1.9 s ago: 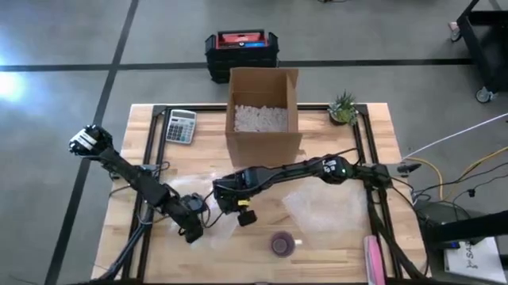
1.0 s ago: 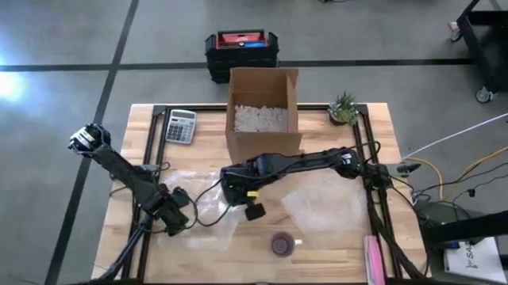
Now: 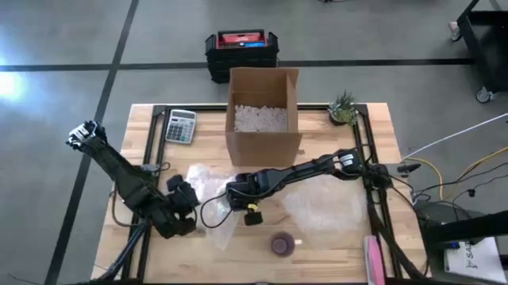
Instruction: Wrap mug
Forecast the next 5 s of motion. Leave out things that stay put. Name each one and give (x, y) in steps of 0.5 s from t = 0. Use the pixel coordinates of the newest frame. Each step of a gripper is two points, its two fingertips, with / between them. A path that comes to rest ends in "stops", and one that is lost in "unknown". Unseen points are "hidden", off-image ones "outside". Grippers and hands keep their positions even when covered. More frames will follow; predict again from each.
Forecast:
clear bubble wrap sheet: (210, 206) (213, 205) (215, 205) (215, 205) (216, 206) (219, 208) (221, 209) (221, 210) (221, 213) stops
left gripper: (188, 201)/(187, 204) (213, 202)/(212, 205) (219, 202)/(218, 205) (210, 195)/(212, 204) (207, 193)/(211, 204) (213, 196)/(215, 203) (219, 199)/(219, 203) (206, 183)/(211, 193) (218, 192)/(220, 197) (220, 194)/(222, 199) (211, 188)/(216, 199)
right gripper: (232, 204)/(233, 207) (230, 201)/(231, 206) (225, 197)/(226, 207) (223, 198)/(224, 205) (222, 199)/(223, 203) (221, 199)/(222, 203) (220, 199)/(221, 203) (220, 199)/(221, 203) (221, 196)/(222, 203) (216, 192)/(219, 203) (219, 201)/(220, 204)

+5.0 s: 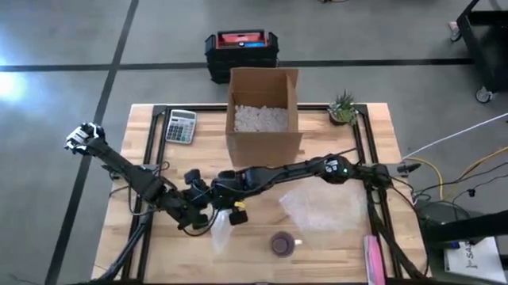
left gripper: (211, 188)/(216, 199) (217, 212)/(216, 222) (219, 207)/(219, 211) (215, 205)/(215, 212) (213, 203)/(214, 211) (215, 201)/(216, 207) (216, 200)/(217, 204) (215, 200)/(217, 207) (214, 200)/(216, 209) (217, 199)/(218, 204) (218, 199)/(219, 202)

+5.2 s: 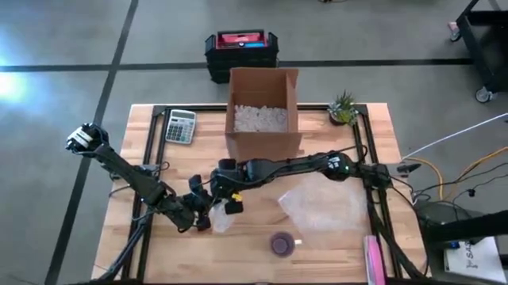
clear bubble wrap sheet: (222, 211) (222, 211) (222, 211) (222, 211) (222, 210) (223, 209) (223, 209) (223, 208) (218, 207) (212, 206) (213, 206)
left gripper: (218, 199)/(219, 203) (218, 199)/(219, 203) (219, 199)/(220, 203) (218, 201)/(219, 207) (215, 210)/(214, 219) (215, 211)/(215, 218) (216, 212)/(216, 216) (215, 212)/(215, 215) (210, 208)/(210, 212) (204, 204)/(204, 208) (204, 202)/(204, 206)
right gripper: (216, 191)/(218, 202) (217, 199)/(218, 203) (220, 196)/(222, 205) (218, 202)/(219, 205) (218, 200)/(219, 203) (218, 200)/(219, 203) (218, 200)/(219, 203) (217, 200)/(218, 203) (213, 200)/(214, 203) stops

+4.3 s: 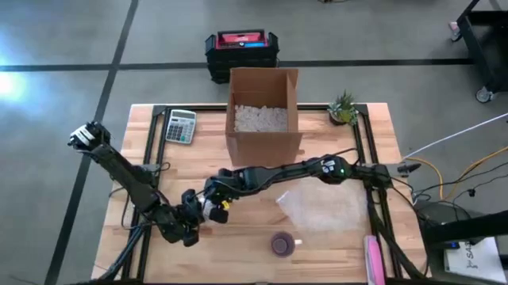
left gripper: (204, 205)/(204, 209) (204, 203)/(204, 207) (204, 201)/(205, 204) (204, 199)/(205, 202) (209, 198)/(210, 201) (208, 197)/(210, 201) (210, 193)/(212, 200) (217, 196)/(218, 199) (216, 196)/(217, 201) (211, 200)/(210, 211) (213, 199)/(213, 208)
right gripper: (210, 199)/(210, 202) (210, 199)/(211, 202) (211, 199)/(212, 202) (212, 199)/(213, 202) (219, 189)/(220, 199) (216, 195)/(217, 200) (217, 195)/(218, 201) (219, 194)/(220, 203) (216, 199)/(217, 203) (215, 199)/(216, 202) (216, 194)/(217, 203)

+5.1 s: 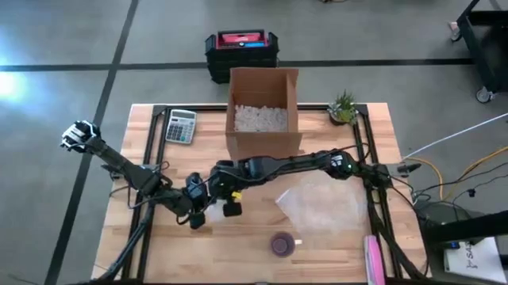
left gripper: (214, 198)/(214, 207) (214, 198)/(215, 204) (215, 197)/(216, 202) (215, 198)/(215, 202) (215, 199)/(215, 203) (212, 198)/(212, 203) (206, 195)/(206, 201) (197, 195)/(197, 205) (206, 203)/(206, 210) (210, 202)/(210, 208) (205, 198)/(205, 209)
right gripper: (216, 192)/(217, 203) (216, 195)/(217, 203) (215, 197)/(216, 202) (218, 198)/(219, 204) (222, 198)/(222, 207) (222, 197)/(223, 208) (216, 196)/(217, 207) (212, 199)/(213, 203) (212, 200)/(213, 203) (214, 198)/(216, 207) (211, 202)/(212, 207)

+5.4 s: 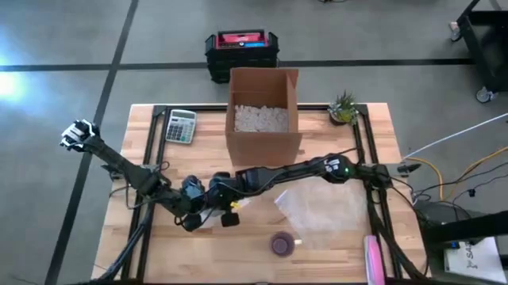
left gripper: (208, 200)/(208, 210) (208, 201)/(208, 207) (206, 201)/(206, 207) (206, 202)/(206, 207) (197, 197)/(196, 207) (197, 197)/(196, 209) (203, 207)/(201, 217) (207, 206)/(207, 212) (208, 206)/(208, 210) (207, 206)/(207, 211) (204, 208)/(204, 215)

